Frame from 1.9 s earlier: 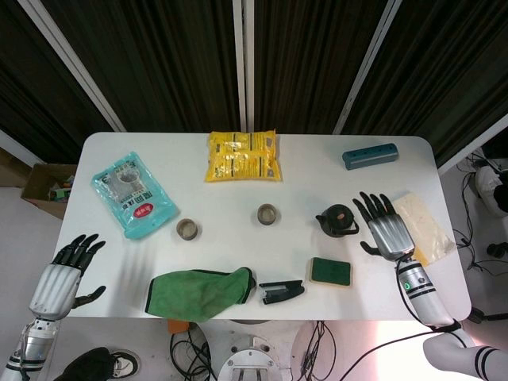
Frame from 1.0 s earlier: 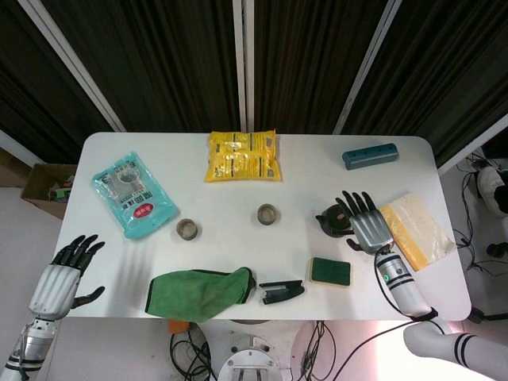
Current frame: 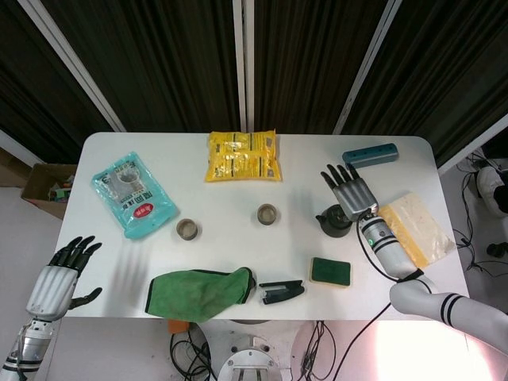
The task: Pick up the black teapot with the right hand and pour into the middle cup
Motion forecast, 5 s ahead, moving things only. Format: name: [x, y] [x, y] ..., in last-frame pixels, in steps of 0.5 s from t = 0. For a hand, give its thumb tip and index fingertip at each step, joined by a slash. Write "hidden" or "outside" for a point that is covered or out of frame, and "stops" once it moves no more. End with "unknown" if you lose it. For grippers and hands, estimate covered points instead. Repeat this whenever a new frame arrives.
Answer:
right robot hand: [337, 212]/[321, 172] [338, 210]/[319, 172] [348, 218]/[331, 180] [341, 222]/[329, 181] [338, 224]/[333, 192] [338, 223]/[337, 203] [337, 223]/[337, 207] stops

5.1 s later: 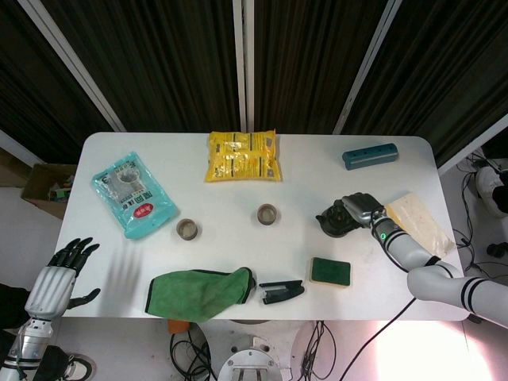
black teapot: [337, 221] [337, 221] [337, 221] [336, 222] [333, 223] [332, 222] [333, 221] [337, 223] [346, 225] [351, 223] [350, 222]
human hand: outside outside outside [9, 213]/[11, 221] [33, 176]/[28, 182] [27, 188]/[23, 195] outside outside outside [18, 225]/[11, 236] outside

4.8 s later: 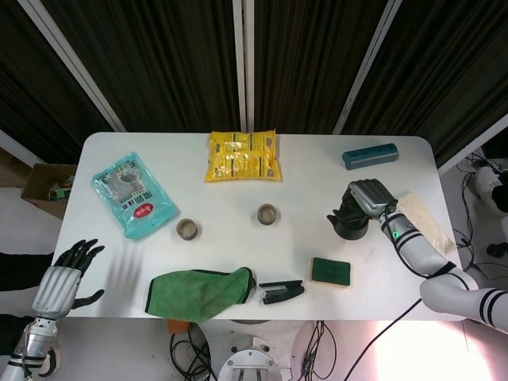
black teapot: [350, 222] [351, 221] [347, 217] [330, 203] [314, 196] [304, 197] [301, 198] [299, 199] [296, 199] [293, 197] [292, 196]
left robot hand: [104, 291]/[104, 247] [104, 291]/[105, 247] [103, 291]/[104, 247] [102, 290]/[102, 246] [100, 289]/[99, 245] [97, 289]/[96, 245] [95, 288]/[94, 244] [96, 286]/[94, 242] stops
right robot hand: [341, 220]/[341, 209] [343, 219]/[341, 208] [340, 214]/[337, 203] [324, 202]/[320, 192] [309, 196]/[304, 187] [300, 198]/[293, 190] [296, 198]/[289, 190] [294, 199]/[286, 191] [291, 200]/[283, 193] [287, 199]/[279, 192] [285, 200]/[277, 193]

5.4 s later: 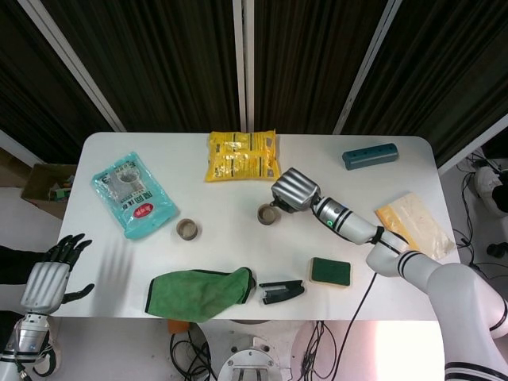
right robot hand: [283, 201]/[275, 194] [282, 202]/[274, 196] [282, 203]/[274, 197] [282, 203]/[273, 197] [281, 202]/[273, 197] [281, 202]/[272, 197] [280, 202]/[271, 197] [280, 202]/[271, 197] [279, 204]/[270, 198] [277, 201]/[269, 194] [296, 202]/[288, 194]

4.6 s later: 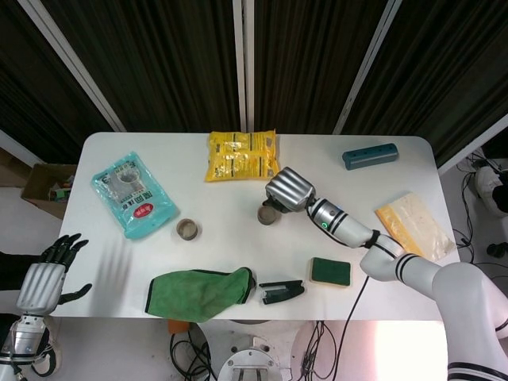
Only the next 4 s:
black teapot: [284, 197] [305, 200] [326, 206] [333, 215] [335, 220] stops
left robot hand: [91, 285]/[88, 240] [95, 284]/[93, 240] [99, 284]/[97, 240] stops
right robot hand: [277, 201]/[268, 194] [300, 203]/[293, 194] [324, 207]/[319, 196] [331, 215]/[326, 205] [332, 220]/[327, 211] [332, 221]/[326, 212] [331, 221]/[326, 212] [331, 221]/[326, 211] [331, 222]/[327, 207]

